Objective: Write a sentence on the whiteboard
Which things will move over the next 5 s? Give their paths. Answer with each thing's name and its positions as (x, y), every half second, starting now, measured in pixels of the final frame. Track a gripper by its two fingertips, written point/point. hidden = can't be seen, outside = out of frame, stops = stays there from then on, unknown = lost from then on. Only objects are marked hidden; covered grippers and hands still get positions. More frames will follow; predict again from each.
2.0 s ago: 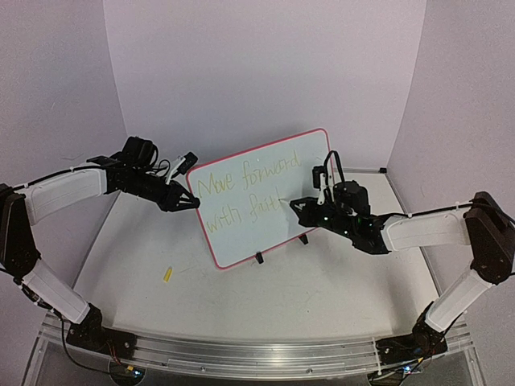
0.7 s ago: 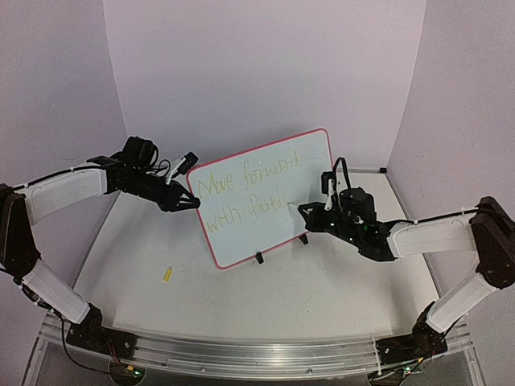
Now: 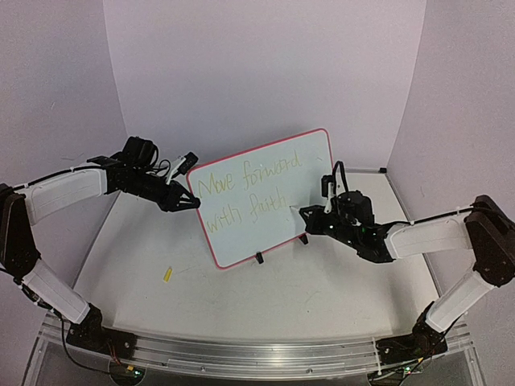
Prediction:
white and yellow marker: (308, 212) (308, 212) (317, 205) (327, 197) (332, 201) (335, 208) (336, 214) (336, 220) (337, 223) (338, 224) (335, 219)
yellow marker cap: (167, 274) (167, 274) (167, 274) (167, 274) (167, 274) (167, 274) hidden hidden hidden hidden (163, 219)
left gripper: (199, 205)/(199, 200) (199, 205)/(199, 200) (191, 202)/(191, 197) (183, 199)/(182, 194) (175, 219)/(173, 210) (167, 246)/(162, 232) (165, 266)/(163, 252) (168, 280)/(171, 270) (169, 281)/(172, 272) (168, 277)/(171, 271) (165, 249)/(166, 244)
right gripper: (299, 212)/(301, 209) (299, 212)/(301, 209) (310, 204)/(312, 201) (321, 196)/(322, 192) (327, 199)/(329, 195) (331, 207)/(334, 203) (333, 214)/(336, 210) (333, 220)/(336, 216) (334, 222)/(336, 218) (334, 223)/(336, 219) (331, 218)/(333, 214)

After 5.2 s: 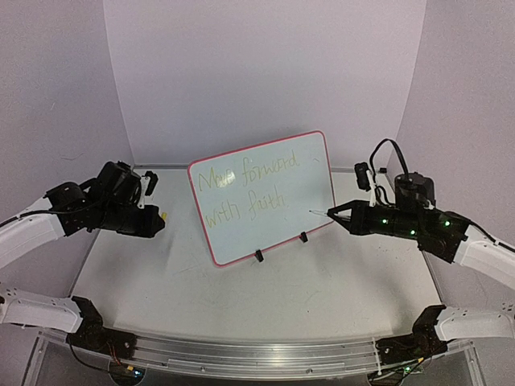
white and yellow marker: (332, 215) (310, 211) (297, 222) (284, 232) (282, 235) (279, 239) (277, 245) (274, 251) (268, 257) (266, 259) (267, 264)
yellow marker cap: (163, 219) (212, 218) (230, 234) (249, 250) (250, 251) (250, 254) (250, 258) (250, 263) (246, 270) (244, 273) (246, 279)
left gripper: (163, 226)/(163, 221) (209, 224)/(209, 220) (226, 240)/(227, 236) (244, 257)/(245, 252) (244, 258)/(245, 253) (245, 261)/(246, 256) (245, 265)/(246, 260) (245, 269)/(245, 264) (241, 276)/(242, 271) (239, 279)/(241, 274) (241, 285)/(243, 280)
right gripper: (327, 215)/(329, 211) (308, 211)/(309, 207) (296, 222)/(296, 218) (284, 232)/(283, 228) (282, 234)/(282, 230) (280, 238)/(279, 234) (276, 244)/(275, 240) (272, 251)/(270, 246) (266, 257)/(264, 253) (263, 259)/(262, 255) (264, 265)/(263, 260)

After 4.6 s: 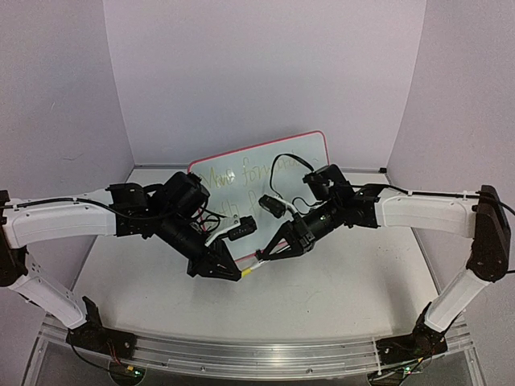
yellow marker cap: (244, 273) (246, 280) (246, 279) (246, 272) (245, 264) (245, 263) (245, 264) (245, 267) (245, 270) (245, 270) (254, 262)
left gripper: (239, 279)/(241, 274) (241, 286)/(244, 281) (241, 286)/(244, 281) (243, 284)/(241, 269) (244, 281)/(238, 257) (244, 276)/(243, 265) (244, 276)/(245, 270) (243, 279)/(246, 274) (245, 282)/(246, 277) (244, 284)/(246, 278) (241, 278)/(242, 272)
right gripper: (263, 260)/(262, 256) (265, 266)/(263, 261) (265, 266)/(263, 261) (266, 259)/(264, 255) (266, 252)/(265, 248) (266, 251)/(265, 247) (265, 253)/(264, 248) (264, 256)/(261, 251) (262, 259)/(260, 254) (262, 260)/(260, 255) (271, 253)/(269, 248)

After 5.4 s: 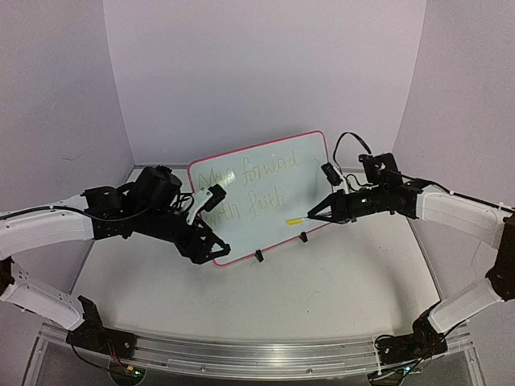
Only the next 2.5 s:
white and yellow marker: (311, 218) (355, 219) (359, 235) stops
yellow marker cap: (294, 221) (342, 218) (354, 226) (359, 224) stops
left gripper: (228, 253)/(229, 247) (181, 225)/(175, 210) (155, 208)/(149, 192) (129, 208)/(122, 189) (128, 219)/(123, 199) (130, 221)/(126, 201)
right gripper: (308, 218)/(308, 213) (346, 223)/(350, 210) (351, 225)/(356, 206) (373, 211)/(377, 195) (386, 217)/(390, 200) (386, 223)/(390, 205)

